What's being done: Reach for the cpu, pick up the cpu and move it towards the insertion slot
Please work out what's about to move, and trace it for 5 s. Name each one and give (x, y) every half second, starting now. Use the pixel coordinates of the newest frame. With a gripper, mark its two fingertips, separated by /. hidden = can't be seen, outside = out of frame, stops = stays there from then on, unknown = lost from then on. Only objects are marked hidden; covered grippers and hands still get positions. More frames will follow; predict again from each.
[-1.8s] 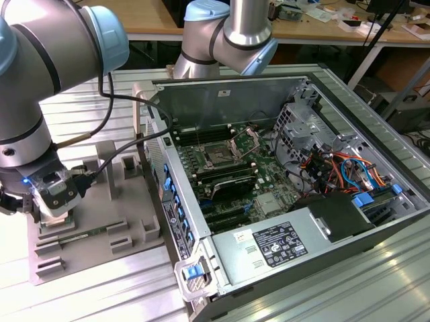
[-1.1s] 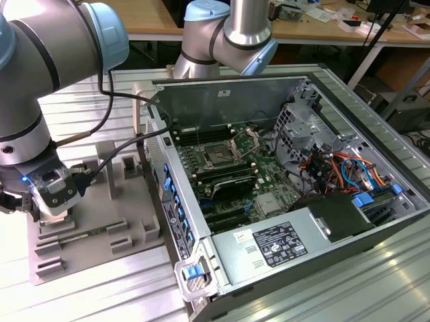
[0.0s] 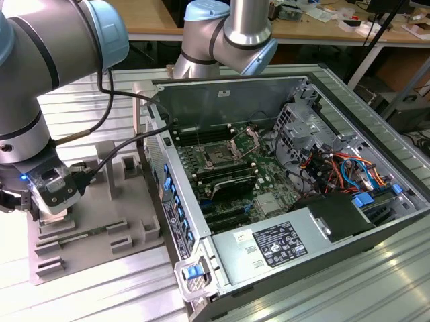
silver square CPU: (52, 211) (52, 210) (52, 210) (52, 209) (51, 208) (51, 206) (50, 204) stops
gripper: (67, 206)/(38, 214) (67, 206)/(38, 213) (67, 205)/(38, 212) (66, 204)/(38, 211) (66, 203)/(38, 210) (66, 201)/(38, 208) (66, 199)/(37, 206) stops

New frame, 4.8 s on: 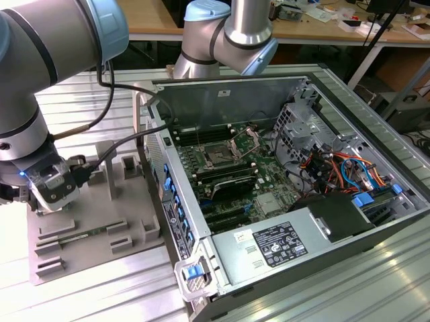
silver square CPU: (49, 202) (48, 201) (48, 199) (47, 197) (46, 195) (46, 194) (45, 193) (45, 192) stops
gripper: (65, 197)/(36, 204) (65, 196)/(36, 203) (64, 194)/(35, 201) (63, 192)/(34, 199) (63, 190)/(33, 197) (62, 189)/(32, 196) (62, 188)/(32, 195) (61, 187)/(31, 194) stops

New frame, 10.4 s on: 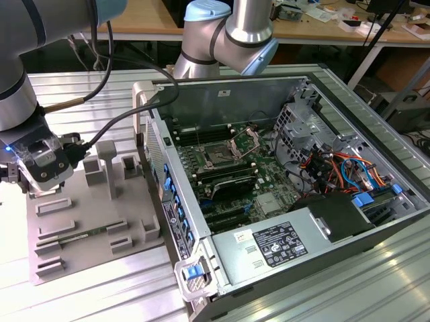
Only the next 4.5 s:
silver square CPU: (41, 184) (41, 184) (41, 184) (41, 184) (42, 184) (42, 183) (42, 189) stops
gripper: (59, 179)/(28, 186) (59, 178)/(28, 185) (59, 178)/(28, 185) (59, 178)/(28, 185) (59, 178)/(28, 184) (59, 177)/(28, 183) (60, 185)/(28, 192) (60, 190)/(28, 198) (60, 190)/(27, 197) (59, 187)/(26, 195)

